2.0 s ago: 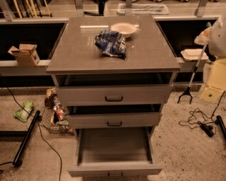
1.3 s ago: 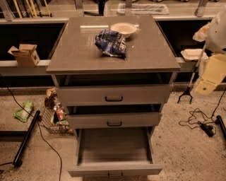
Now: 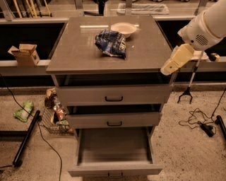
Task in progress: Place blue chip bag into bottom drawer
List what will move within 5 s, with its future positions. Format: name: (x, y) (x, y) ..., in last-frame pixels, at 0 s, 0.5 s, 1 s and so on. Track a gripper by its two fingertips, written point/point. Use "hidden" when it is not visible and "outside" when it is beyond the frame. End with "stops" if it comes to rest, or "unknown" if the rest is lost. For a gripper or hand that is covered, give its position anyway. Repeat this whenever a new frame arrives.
robot gripper: (165, 72)/(162, 71) (157, 69)/(155, 68) (149, 65)/(147, 65) (142, 62)/(140, 61) (136, 58)/(134, 57) (129, 55)/(127, 54) (122, 53)/(121, 51) (117, 53)/(116, 51) (112, 53)/(112, 51) (109, 54)/(109, 51) (108, 53)/(108, 49)

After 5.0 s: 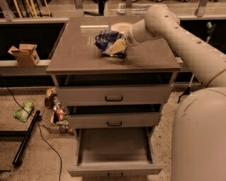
blue chip bag: (111, 43) (109, 45) (108, 46) (118, 45) (134, 43) (135, 47) (136, 51) (137, 70) (137, 84) (136, 99) (132, 115)
robot gripper: (108, 53)/(108, 49) (109, 49)/(109, 47) (110, 47)/(110, 46) (122, 45)/(122, 43) (139, 44)/(139, 42) (140, 48)/(140, 46) (141, 52)/(141, 49) (143, 71)/(143, 69) (143, 86)/(142, 84) (141, 101)/(141, 99) (137, 117)/(137, 115)

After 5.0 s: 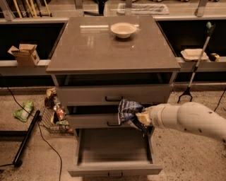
blue chip bag: (132, 115) (131, 118) (128, 123) (124, 129) (120, 135) (120, 141) (118, 147) (116, 147) (111, 147) (106, 148) (101, 149)
robot gripper: (137, 117)/(137, 115) (136, 119)/(135, 117) (132, 124)/(132, 122) (128, 129)/(128, 127) (124, 135)/(124, 133) (123, 140)/(123, 138) (121, 146)/(121, 145) (120, 146)/(120, 145) (115, 147)/(115, 146) (110, 148)/(110, 146) (105, 150)/(105, 148)

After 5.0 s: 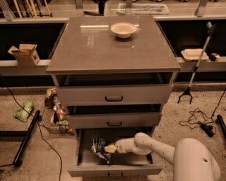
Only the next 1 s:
robot gripper: (105, 150)/(105, 148) (102, 151)/(104, 147) (100, 152)/(103, 147)

